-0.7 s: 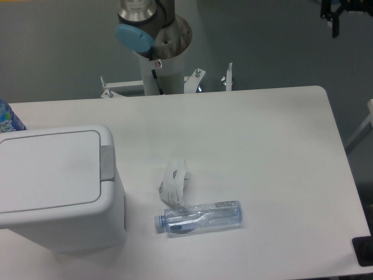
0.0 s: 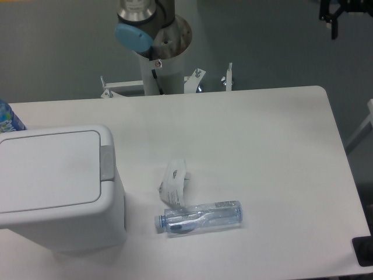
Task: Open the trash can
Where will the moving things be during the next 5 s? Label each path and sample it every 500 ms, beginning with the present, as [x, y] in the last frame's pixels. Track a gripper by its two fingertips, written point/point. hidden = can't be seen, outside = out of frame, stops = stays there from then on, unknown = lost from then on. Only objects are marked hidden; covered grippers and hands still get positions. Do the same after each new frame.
gripper: outside/[337, 37] outside/[329, 53] [356, 71]/[309, 74] [306, 98]/[260, 103] [233, 131]/[192, 134] [189, 156]/[148, 158] [175, 161]/[133, 162] [164, 161]/[121, 161] [154, 163]/[111, 162] [154, 165]/[111, 164] [155, 167]/[112, 166]

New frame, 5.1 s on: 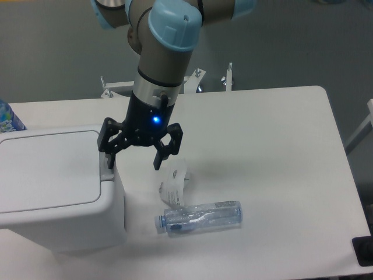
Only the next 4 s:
white trash can lid: [49, 171] [49, 171] [49, 171] [45, 171] [27, 171] [9, 170] [5, 170] stops
gripper: [155, 167]/[112, 165] [155, 167]/[112, 166] [155, 168]/[113, 167] [155, 169]/[113, 168] [155, 169]/[113, 168] [156, 169]/[113, 167] [197, 159]/[149, 162] [279, 137]/[231, 150] [317, 119]/[270, 130]

